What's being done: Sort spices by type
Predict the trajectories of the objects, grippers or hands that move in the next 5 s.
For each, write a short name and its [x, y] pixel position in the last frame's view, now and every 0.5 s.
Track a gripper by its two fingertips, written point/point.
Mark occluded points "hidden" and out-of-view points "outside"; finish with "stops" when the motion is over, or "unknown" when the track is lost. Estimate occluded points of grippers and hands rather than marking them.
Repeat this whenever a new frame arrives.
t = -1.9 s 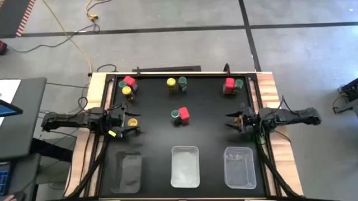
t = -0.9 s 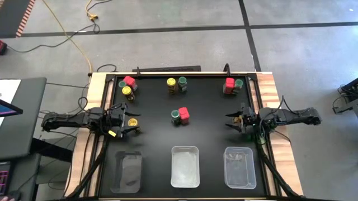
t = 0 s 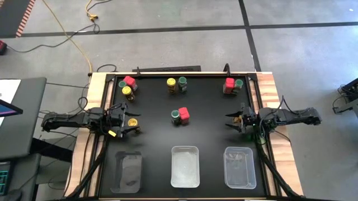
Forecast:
robot's right gripper: [225, 124]/[225, 115] [225, 124]/[225, 115] [225, 124]/[225, 115] [225, 124]/[225, 115] [225, 124]/[225, 115] [225, 124]/[225, 115] [225, 124]/[225, 115] [225, 124]/[225, 115] [225, 119]/[226, 110] [227, 116]/[229, 104] [225, 115]/[227, 103]

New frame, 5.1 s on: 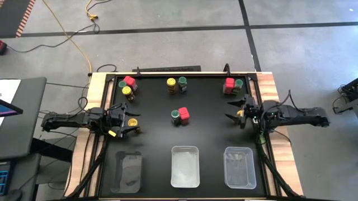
red-capped spice jar: [228, 86] [228, 86] [228, 86] [228, 86] [228, 86] [228, 86] [228, 86] [228, 86] [228, 86] [227, 87] [221, 89]
robot's right gripper: [224, 114]/[227, 102] [225, 110]/[228, 99] [225, 108]/[228, 98] [222, 86]/[229, 79] [217, 73]/[229, 70] [220, 75]/[233, 73] [222, 78]/[234, 77] [224, 84]/[237, 82] [224, 86]/[234, 84] [224, 86]/[233, 85] [220, 89]/[228, 86]

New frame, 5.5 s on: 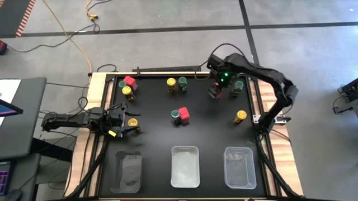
red-capped spice jar: [215, 92] [215, 92] [215, 92] [215, 92] [216, 92] [218, 93] [219, 93] [220, 92] [233, 105] [242, 133] [242, 158]
robot's right gripper: [217, 92]/[225, 87] [215, 86]/[223, 81] [213, 82]/[223, 76] [209, 88]/[218, 82] [213, 94]/[222, 88] [214, 95]/[221, 90] [215, 95]/[221, 90] [215, 95]/[220, 89] [236, 111]/[239, 103] [249, 141]/[249, 131] [249, 163]/[248, 152]

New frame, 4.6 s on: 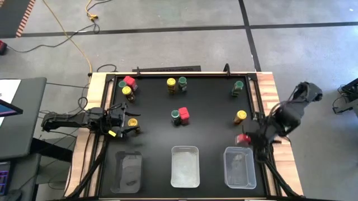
red-capped spice jar: [243, 139] [242, 162] [239, 173] [239, 176] hidden hidden hidden hidden hidden [241, 175] [241, 175]
robot's right gripper: [250, 145]/[250, 134] [248, 167]/[247, 156] [245, 180]/[245, 169] [244, 183]/[244, 173] [243, 183]/[243, 172] [244, 181]/[244, 170] [244, 181]/[243, 170] [244, 181]/[243, 169] [244, 182]/[243, 167] [244, 182]/[244, 166] [240, 177]/[243, 162]

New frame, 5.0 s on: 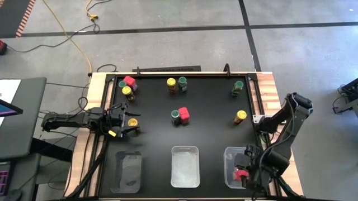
robot's right gripper: [240, 177]/[243, 162] [238, 176]/[244, 162] [231, 171]/[237, 160] [213, 152]/[221, 141] [195, 132]/[203, 121] [177, 114]/[179, 101] [174, 107]/[175, 94] [175, 119]/[170, 108] [178, 122]/[171, 112] [178, 121]/[174, 114] [171, 116]/[172, 109]

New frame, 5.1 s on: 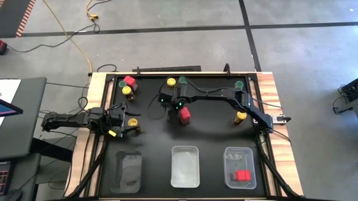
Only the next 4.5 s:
robot's right gripper: [171, 113]/[174, 107] [164, 109]/[169, 104] [168, 124]/[176, 120] [180, 145]/[189, 141] [188, 154]/[198, 152] [185, 155]/[195, 154] [186, 168]/[196, 169] [188, 172]/[197, 172] stops

